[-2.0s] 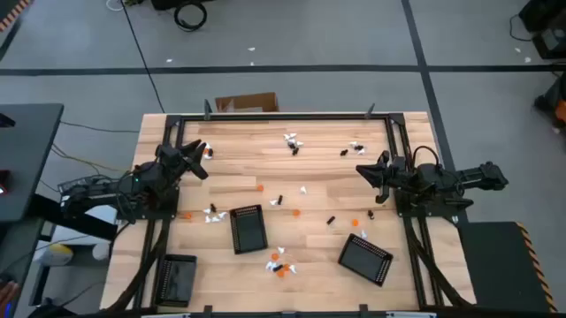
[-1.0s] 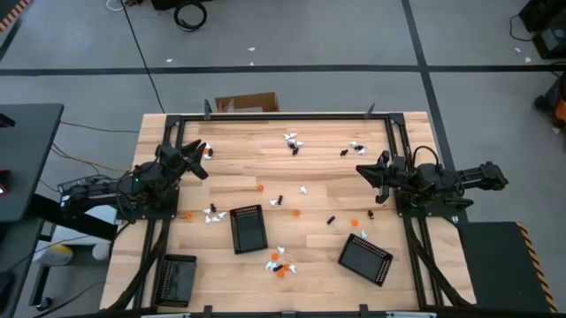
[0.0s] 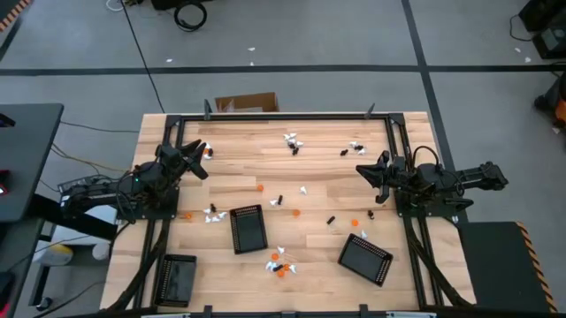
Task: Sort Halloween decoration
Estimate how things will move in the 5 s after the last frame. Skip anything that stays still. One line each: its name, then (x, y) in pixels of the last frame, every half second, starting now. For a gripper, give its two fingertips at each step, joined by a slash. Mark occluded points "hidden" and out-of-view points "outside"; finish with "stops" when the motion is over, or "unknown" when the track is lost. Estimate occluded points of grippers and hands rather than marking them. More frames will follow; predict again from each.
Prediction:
robot's left gripper: (201, 140)/(206, 143) (201, 140)/(205, 143) (198, 137)/(202, 139) (199, 137)/(203, 140) (210, 153)/(211, 159) (211, 150)/(213, 156) (218, 143)/(221, 149) (223, 146)/(227, 154) (223, 149)/(227, 163) stops
robot's right gripper: (356, 168)/(356, 166) (356, 168)/(356, 166) (356, 168)/(356, 166) (360, 162)/(360, 161) (369, 148)/(369, 147) (371, 134)/(371, 134) (348, 129)/(349, 128) (323, 136)/(324, 134) (314, 170)/(318, 160) (332, 216)/(332, 206) (333, 224)/(331, 216)

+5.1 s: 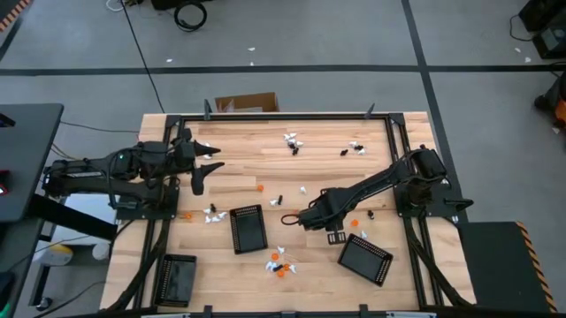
robot's right gripper: (332, 224)/(331, 217) (332, 224)/(330, 215) (333, 224)/(331, 216) (334, 221)/(333, 219) (325, 218)/(325, 217) (331, 226)/(331, 224) (359, 258)/(360, 256) (365, 264)/(367, 257) (373, 240)/(379, 229) (370, 222)/(377, 215) (371, 213)/(380, 205)

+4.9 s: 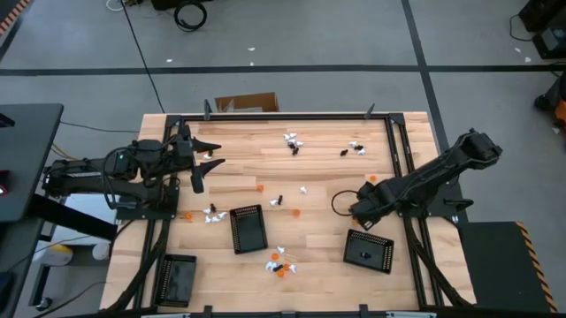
robot's left gripper: (221, 146)/(225, 159) (229, 150)/(233, 163) (232, 140)/(238, 152) (230, 137)/(236, 149) (230, 137)/(235, 149) (230, 137)/(236, 149) (231, 139)/(237, 150) (231, 148)/(236, 159) (231, 154)/(236, 164) (239, 151)/(243, 160) (258, 173)/(260, 184)
robot's right gripper: (374, 215)/(382, 208) (366, 217)/(375, 209) (367, 218)/(377, 211) (369, 219)/(372, 217) (366, 209)/(367, 208) (363, 246)/(363, 245) (370, 260)/(374, 252) (364, 220)/(370, 213) (354, 208)/(358, 200) (334, 198)/(338, 190) (335, 195)/(339, 187)

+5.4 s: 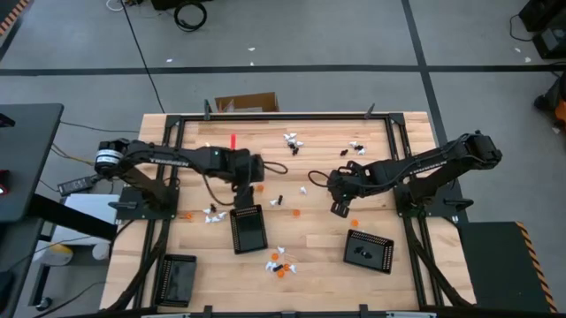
robot's left gripper: (253, 175)/(254, 186) (256, 181)/(258, 191) (263, 180)/(264, 191) (261, 183)/(262, 192) (265, 178)/(265, 178) (253, 151)/(254, 156) (250, 143)/(255, 154) (248, 145)/(253, 156) (247, 150)/(249, 153) (247, 149)/(250, 155) (252, 143)/(256, 152)

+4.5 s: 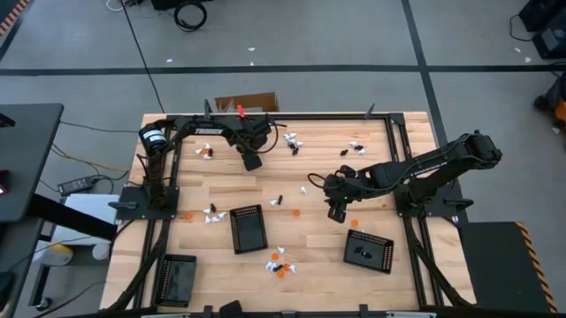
robot's left gripper: (247, 149)/(250, 155) (252, 143)/(256, 152) (254, 143)/(258, 152) (254, 147)/(257, 153) (255, 149)/(256, 151) (255, 148)/(256, 149) (260, 147)/(261, 148) (260, 140)/(265, 148) (255, 142)/(260, 150) (254, 147)/(258, 153) (256, 152)/(256, 152)

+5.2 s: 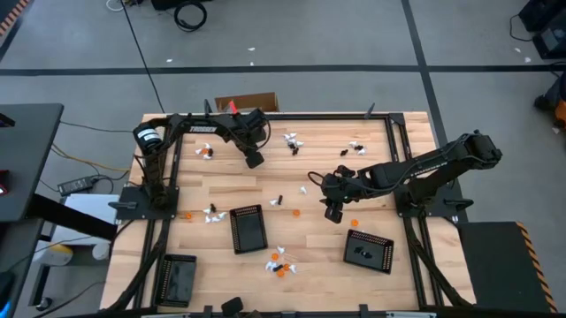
small white ghost: (303, 190) (303, 190) (303, 190) hidden hidden hidden hidden hidden hidden hidden (252, 216)
robot's left gripper: (253, 153)/(253, 153) (263, 137)/(266, 140) (267, 131)/(273, 139) (261, 146)/(264, 154) (252, 164)/(255, 173) (244, 175)/(247, 184) (244, 174)/(247, 184) (244, 173)/(247, 182) (237, 185)/(239, 195) (226, 188)/(229, 198) (227, 186)/(229, 196)
robot's right gripper: (320, 201)/(323, 193) (319, 201)/(321, 192) (315, 200)/(318, 191) (298, 193)/(301, 185) (294, 204)/(295, 196) (301, 191)/(305, 182) (302, 195)/(305, 187) (302, 193)/(303, 191) (288, 193)/(288, 190) (265, 208)/(266, 205) (253, 220)/(253, 218)

